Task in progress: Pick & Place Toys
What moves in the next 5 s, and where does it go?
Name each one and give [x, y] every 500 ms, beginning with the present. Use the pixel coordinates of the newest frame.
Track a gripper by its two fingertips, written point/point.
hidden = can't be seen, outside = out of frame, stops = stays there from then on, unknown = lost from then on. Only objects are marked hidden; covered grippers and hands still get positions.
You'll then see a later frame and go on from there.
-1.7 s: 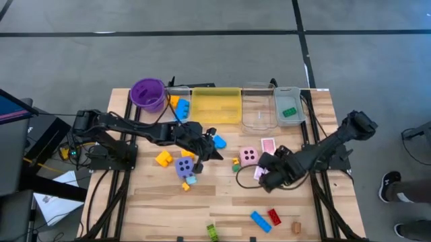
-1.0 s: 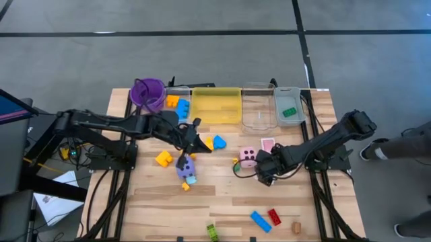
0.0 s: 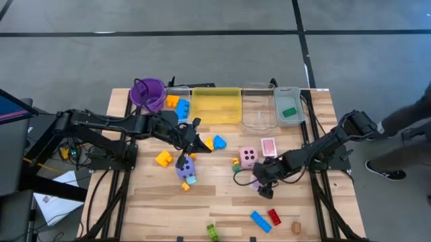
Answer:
lilac playing card box: [258, 181] [258, 181] [258, 181] hidden [259, 161] [263, 128] [261, 103] [255, 93] [255, 93] [263, 98] [267, 100]
robot's left gripper: [211, 152]/[211, 152] [211, 152]/[211, 152] [211, 152]/[211, 152] [211, 153]/[211, 153] [210, 153]/[210, 153] [211, 151]/[211, 151] [211, 148]/[211, 148] [195, 134]/[195, 134] [188, 117]/[188, 117] [192, 121]/[192, 121] [200, 127]/[200, 127]
robot's right gripper: [258, 191]/[261, 175] [260, 190]/[263, 173] [258, 189]/[262, 173] [255, 187]/[258, 175] [257, 170]/[261, 157] [259, 131]/[267, 122] [257, 106]/[267, 101] [245, 99]/[253, 93] [250, 98]/[259, 92] [258, 104]/[267, 98] [262, 100]/[271, 95]

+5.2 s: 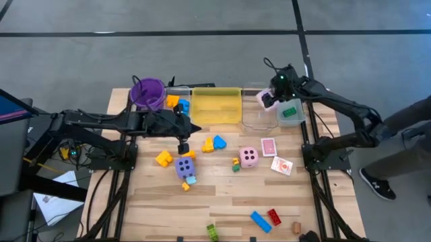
lilac playing card box: [267, 99] [254, 115] stops
robot's left gripper: [201, 128]/[201, 128] [201, 129]/[201, 129] [201, 129]/[201, 129] [202, 128]/[202, 128] [200, 131]/[200, 131] [195, 137]/[195, 137] [194, 136]/[194, 136] stops
robot's right gripper: [261, 100]/[272, 95] [254, 112]/[264, 105] [255, 136]/[262, 127] [266, 147]/[275, 138] [265, 147]/[277, 143] [262, 142]/[274, 140] [262, 146]/[274, 144] [264, 145]/[276, 143] [265, 146]/[278, 144] [263, 147]/[279, 145] [263, 148]/[279, 148]

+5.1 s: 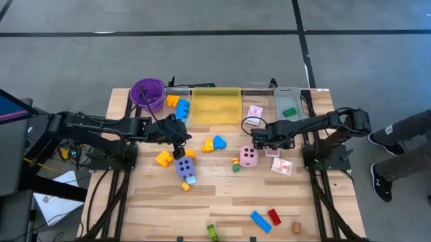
red-backed playing card box: [272, 147] [275, 147] [275, 147] [271, 150] [271, 148] [268, 142] [264, 127] [265, 111] [263, 118] hidden hidden
robot's right gripper: [263, 148]/[280, 148] [267, 146]/[283, 146] [266, 146]/[282, 147] [264, 149]/[277, 150] [263, 146]/[275, 146] [259, 141]/[272, 140] [258, 124]/[272, 121] [255, 105]/[270, 102] [249, 116]/[264, 111] [251, 136]/[263, 133] [258, 129]/[259, 129]

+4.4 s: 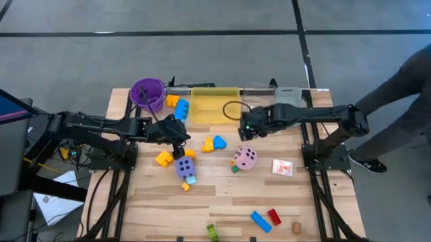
robot's left gripper: [190, 137]/[190, 137] [190, 137]/[190, 137] [190, 137]/[190, 137] [190, 137]/[190, 137] [190, 137]/[190, 137] [190, 137]/[190, 137] [190, 137]/[190, 137] [194, 136]/[194, 136] [200, 132]/[200, 132] [203, 129]/[203, 129] [204, 137]/[204, 137]
robot's right gripper: [248, 133]/[262, 130] [258, 130]/[259, 130] [258, 132]/[258, 132] [260, 134]/[260, 134] [261, 126]/[261, 126] [258, 136]/[258, 136] [266, 159]/[266, 159] [276, 176]/[279, 167] [282, 168]/[285, 154] [283, 165]/[287, 154] [277, 162]/[286, 148]

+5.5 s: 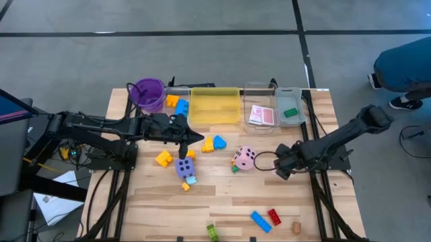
white and red playing card box: hidden [279, 171] [279, 172] [278, 172] [278, 172] [279, 173] hidden hidden hidden [261, 131] [261, 105]
robot's right gripper: [282, 168]/[290, 155] [267, 178]/[271, 163] [270, 176]/[272, 159] [268, 177]/[270, 160] [268, 177]/[270, 160] [272, 178]/[275, 162] [275, 181]/[277, 165] [272, 180]/[275, 166] [264, 177]/[267, 164] [251, 147]/[260, 134] [255, 103]/[269, 99]

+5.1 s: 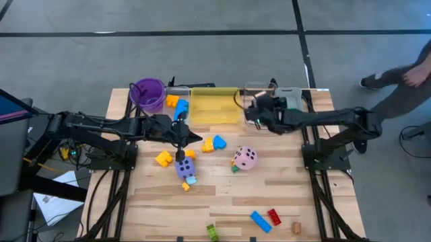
white and red playing card box: [261, 98] [253, 105] stops
robot's left gripper: [202, 139]/[202, 139] [204, 137]/[204, 137] [206, 136]/[206, 136] [210, 146]/[210, 146] [212, 165]/[212, 165] [212, 167]/[212, 167] [209, 158]/[209, 158] stops
robot's right gripper: [252, 101]/[266, 96] [246, 102]/[260, 94] [246, 157]/[254, 142] [246, 198]/[254, 183] [256, 217]/[269, 202] [258, 221]/[273, 209] [265, 227]/[281, 217] [270, 224]/[284, 214] [270, 223]/[283, 214] [267, 225]/[279, 216] [268, 226]/[275, 221]

